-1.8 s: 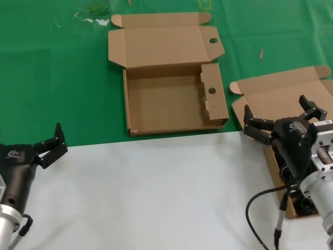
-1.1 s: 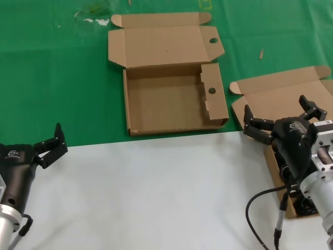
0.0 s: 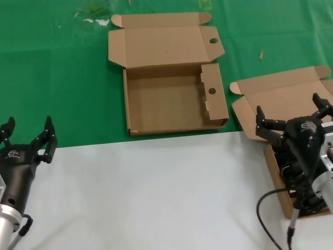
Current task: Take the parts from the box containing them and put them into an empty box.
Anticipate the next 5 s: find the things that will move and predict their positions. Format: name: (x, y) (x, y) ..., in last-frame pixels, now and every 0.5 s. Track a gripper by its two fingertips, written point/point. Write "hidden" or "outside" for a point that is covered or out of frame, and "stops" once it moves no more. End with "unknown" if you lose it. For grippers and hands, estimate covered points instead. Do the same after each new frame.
black bundled power cable: (309, 165) (309, 165) (309, 165) (309, 165) (309, 164) (309, 163) (310, 158) (299, 132) (232, 80) (179, 88) (165, 94)
robot's left gripper: (10, 120)/(47, 119) (22, 117)/(37, 117) (27, 116)/(32, 116) stops
robot's right gripper: (258, 110)/(311, 97) (262, 134)/(308, 98) (291, 182)/(309, 127) (312, 196)/(310, 141) (317, 190)/(310, 151) (311, 178)/(307, 156) (309, 170)/(308, 163) (315, 138)/(314, 132) (234, 81)/(234, 75) (175, 91)/(175, 85) (158, 97)/(157, 92)

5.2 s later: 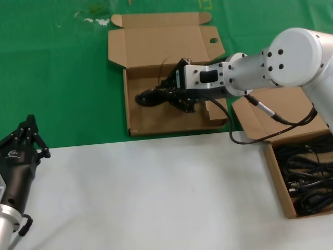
black bundled power cable: (166, 95) (165, 99) (163, 104) (162, 107) stops
robot's left gripper: (28, 116)/(31, 116) (28, 116)/(31, 116) (28, 116)/(32, 116) (25, 116)/(34, 116) (14, 118)/(43, 118) (4, 122)/(51, 121) outside/(56, 123) stops
robot's right gripper: (160, 98)/(160, 92) (160, 91)/(162, 75) (161, 84)/(173, 50) (157, 89)/(181, 41) (162, 86)/(199, 39) (180, 83)/(226, 47) (208, 88)/(259, 65) (241, 104)/(294, 93) (246, 107)/(299, 98) stops

